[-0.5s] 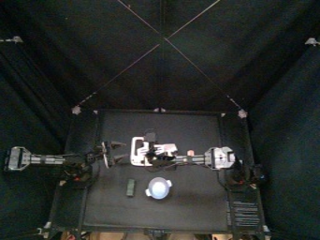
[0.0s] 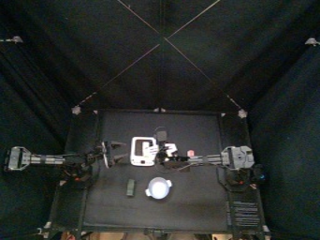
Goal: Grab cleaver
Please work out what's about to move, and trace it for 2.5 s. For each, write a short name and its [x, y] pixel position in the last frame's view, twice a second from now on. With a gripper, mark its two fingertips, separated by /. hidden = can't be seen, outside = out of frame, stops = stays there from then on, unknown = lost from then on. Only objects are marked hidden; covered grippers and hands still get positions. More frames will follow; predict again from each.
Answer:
robot's right gripper: [151, 146]/[162, 144] [157, 154]/[167, 152] [160, 157]/[170, 155] [161, 157]/[172, 156] stops

